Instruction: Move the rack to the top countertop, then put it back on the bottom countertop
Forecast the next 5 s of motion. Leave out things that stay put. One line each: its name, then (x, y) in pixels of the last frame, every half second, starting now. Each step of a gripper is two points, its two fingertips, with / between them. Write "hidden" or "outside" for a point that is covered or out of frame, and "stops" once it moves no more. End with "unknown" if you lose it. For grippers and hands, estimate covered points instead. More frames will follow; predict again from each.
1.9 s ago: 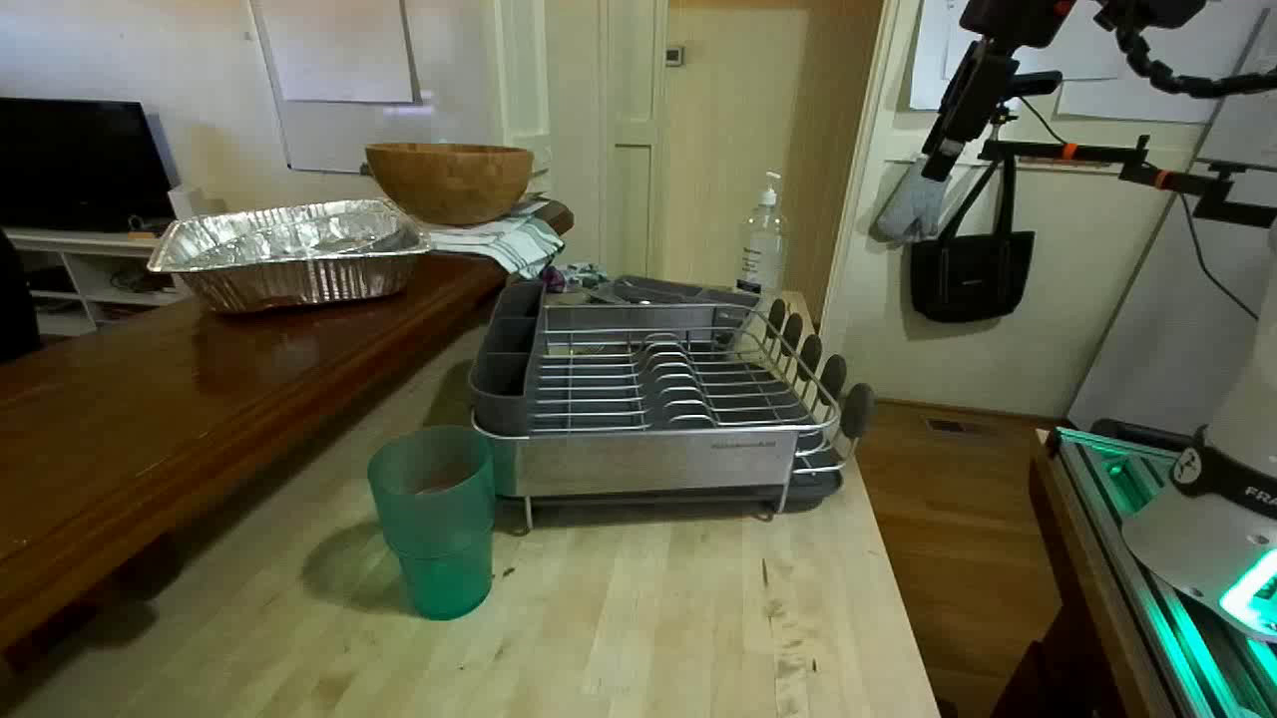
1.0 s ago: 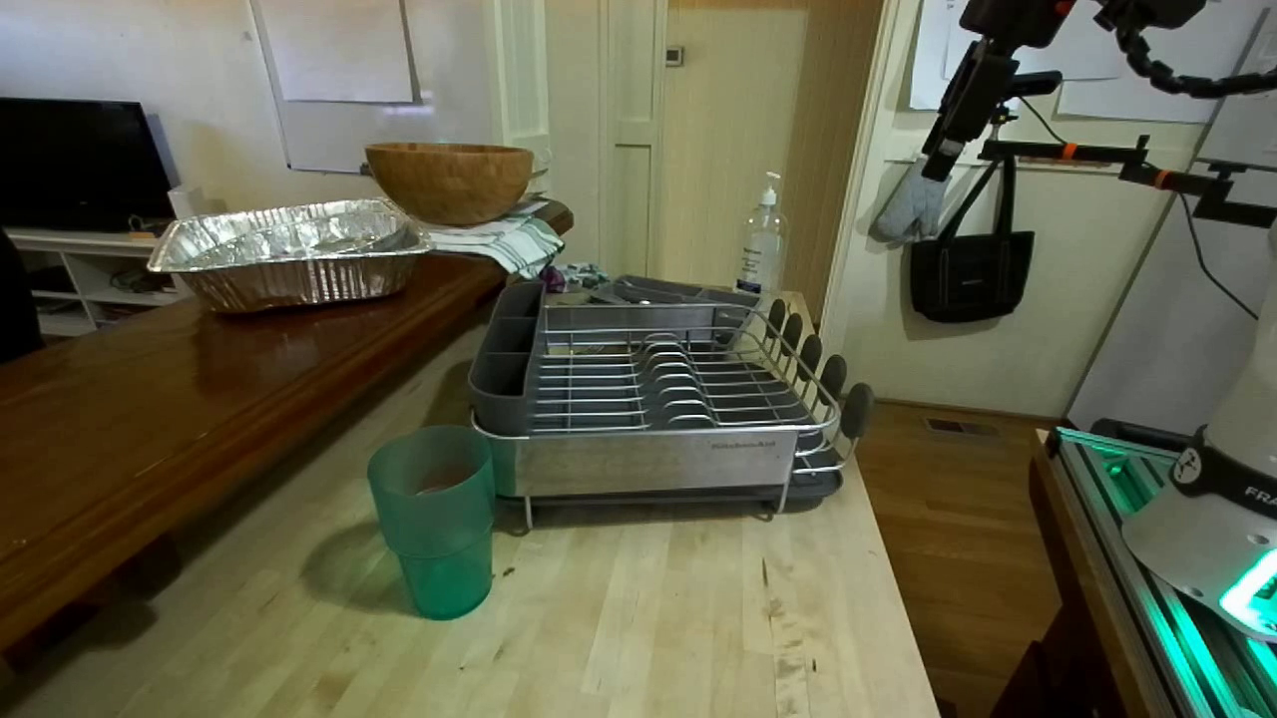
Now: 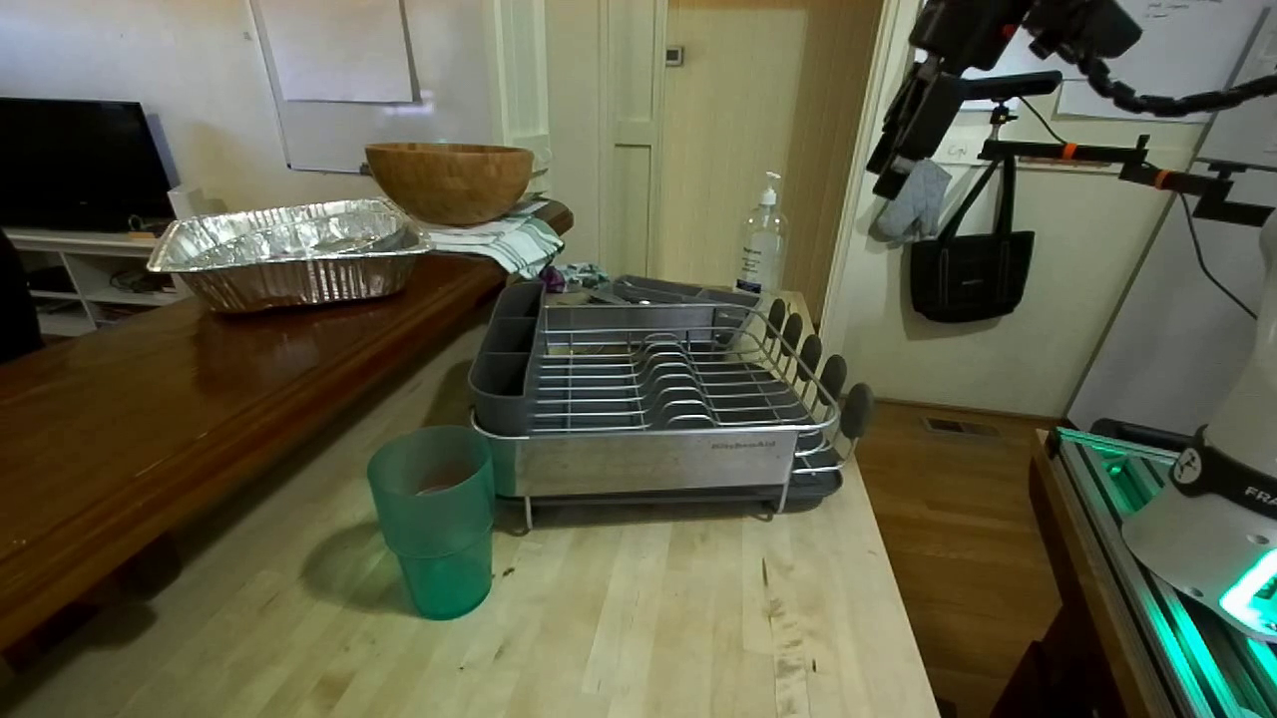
gripper: (872, 175)/(880, 198) (783, 256)/(800, 276) (779, 252)/(795, 272) (725, 291)/(740, 321) (697, 348)/(704, 382) (687, 366)/(694, 400) (674, 365)/(681, 395) (673, 382)/(677, 396) (675, 383)/(683, 407) (678, 397)/(682, 411) (680, 401)/(683, 408)

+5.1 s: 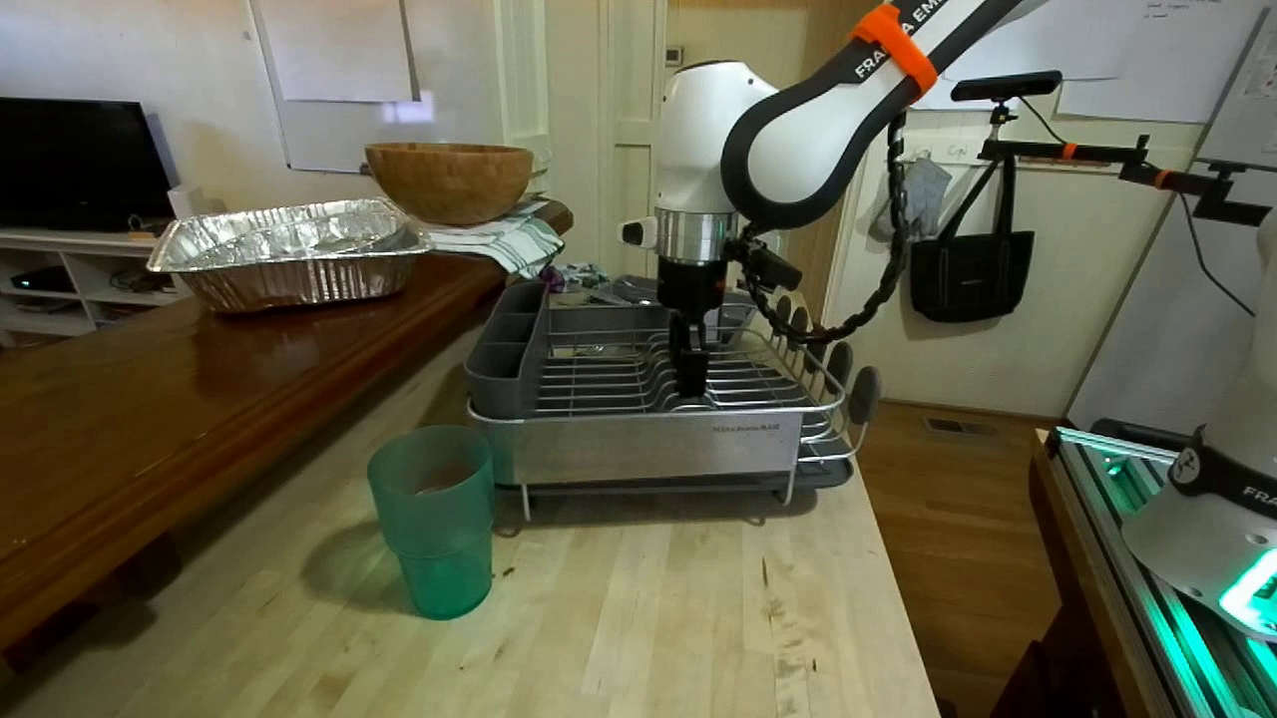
steel and grey dish rack: (668, 397) (685, 400) (700, 363) (732, 305) (710, 245) (667, 242) (644, 273) (574, 255) (505, 237) (408, 237) (329, 269)
aluminium foil tray: (291, 255) (291, 255) (291, 255) (291, 255) (291, 255) (291, 255) (283, 255) (252, 253) (221, 251) stops
gripper: (681, 400)/(683, 407) (699, 398)/(701, 405) (711, 367)/(713, 374) (751, 319)/(755, 324) (715, 249)/(720, 253) (684, 239)/(689, 243) (672, 295)/(677, 300) (625, 264)/(630, 270) (558, 220)/(563, 226) (497, 219)/(502, 225) (436, 256)/(440, 263)

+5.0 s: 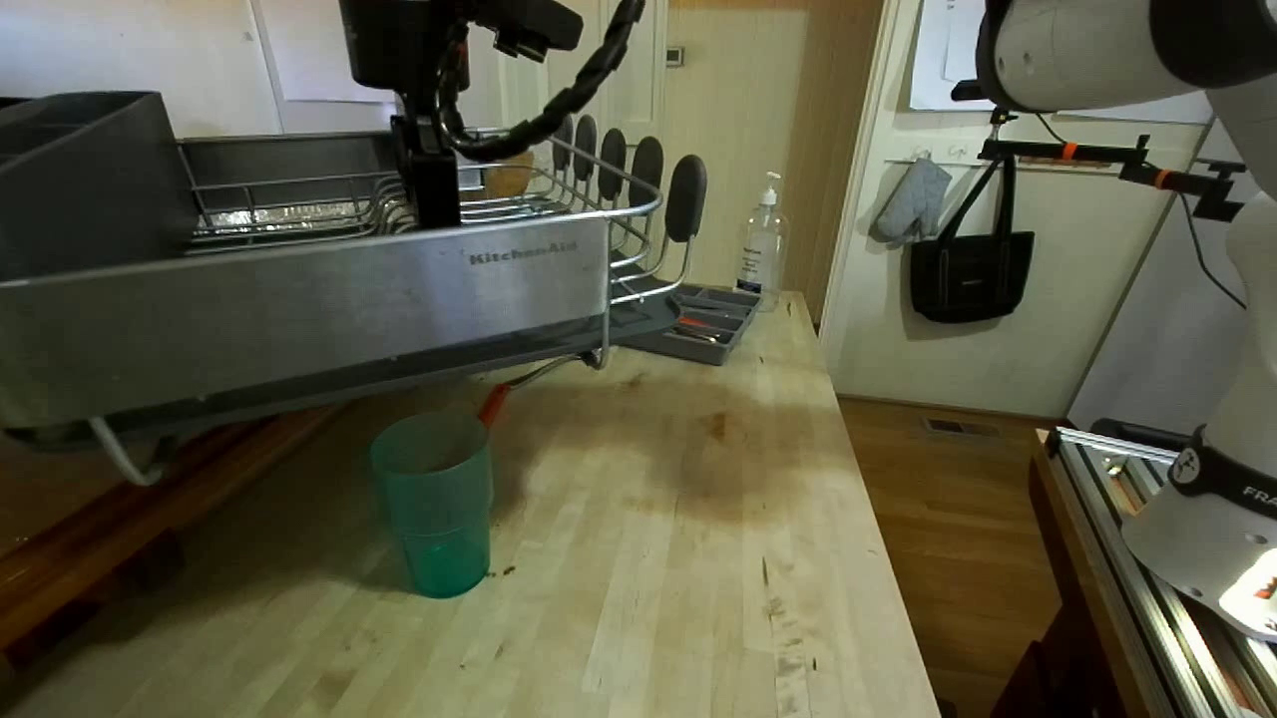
steel and grey dish rack: (329, 269) (295, 277) (274, 348) (263, 358) (251, 368) (246, 373) (249, 374) (264, 371) (303, 355) (341, 338) (430, 335)
gripper: (436, 256)/(440, 263) (414, 268)/(416, 275) (402, 349)/(399, 358) (374, 365)/(367, 375) (351, 369)/(340, 379) (355, 366)/(344, 376) (356, 367)/(345, 377) (358, 374)/(348, 384) (384, 366)/(375, 377) (459, 326)/(452, 338) (542, 318)/(534, 330)

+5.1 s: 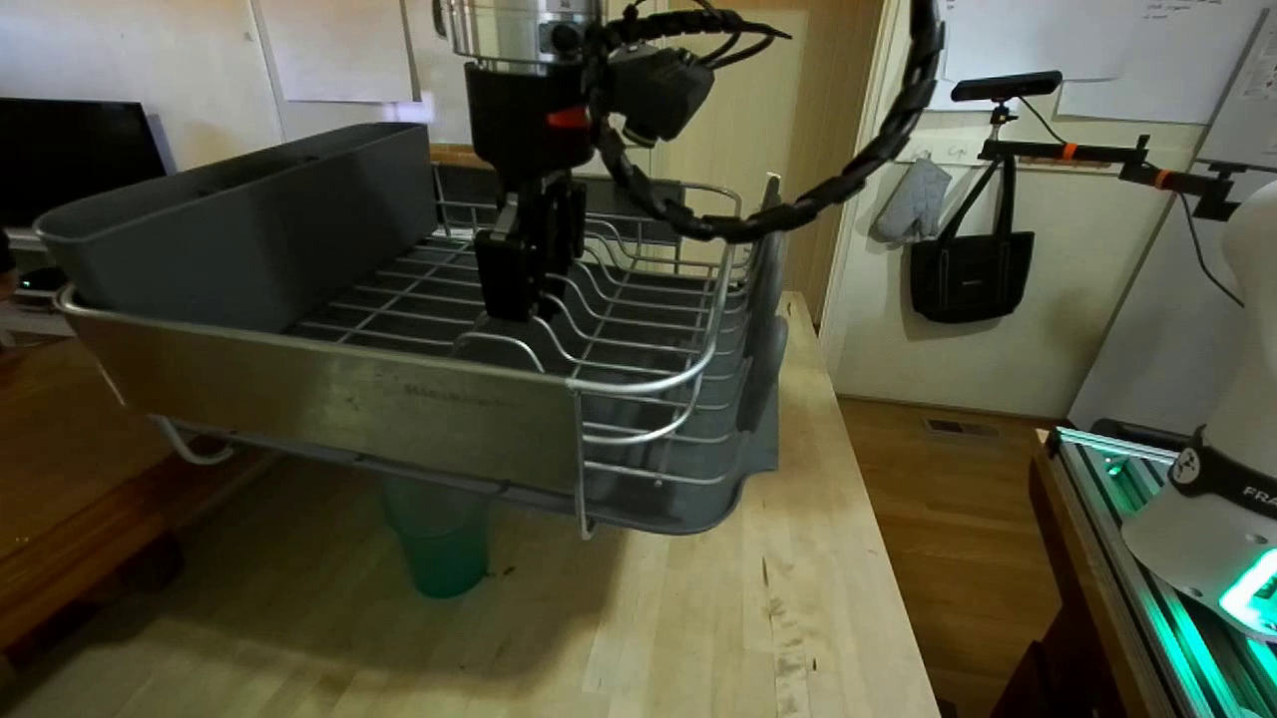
steel and grey dish rack: (443, 335) (519, 349) (617, 358) (713, 331) (763, 342) (783, 369) (801, 393) (832, 413) (759, 410) (649, 413) (641, 412)
green plastic cup: (435, 503) (444, 498) (484, 484) (546, 472) (581, 460) (566, 432) (550, 408) (549, 405) (554, 429) hidden hidden
gripper: (547, 319)/(539, 330) (590, 349)/(583, 361) (665, 339)/(659, 350) (744, 323)/(738, 332) (787, 338)/(780, 346) (788, 364)/(779, 370) (795, 397)/(783, 401) (807, 414)/(792, 415) (759, 408)/(743, 405) (643, 408)/(629, 406) (621, 417)/(605, 416)

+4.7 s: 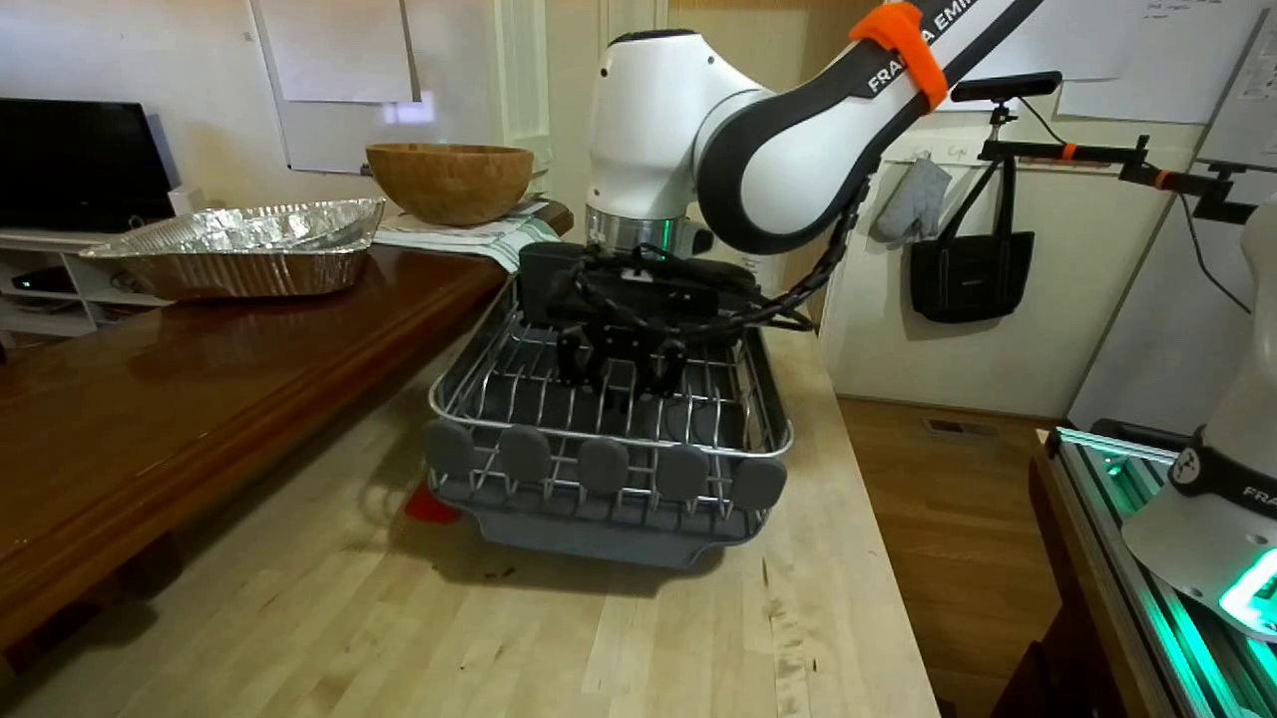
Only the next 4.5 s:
steel and grey dish rack: (611, 415) (657, 410) (717, 410) (752, 424) (743, 436) (732, 439) (721, 442) stops
green plastic cup: hidden hidden hidden (539, 416) (512, 421) (517, 420) stops
gripper: (624, 414)/(609, 413) (628, 418)/(613, 416) (724, 402)/(709, 400) (739, 429)/(724, 429) (734, 431)/(719, 432) (712, 438)/(695, 438) (728, 435)/(679, 436) (735, 429)/(670, 431) (736, 431)/(668, 435) (718, 422)/(683, 425)

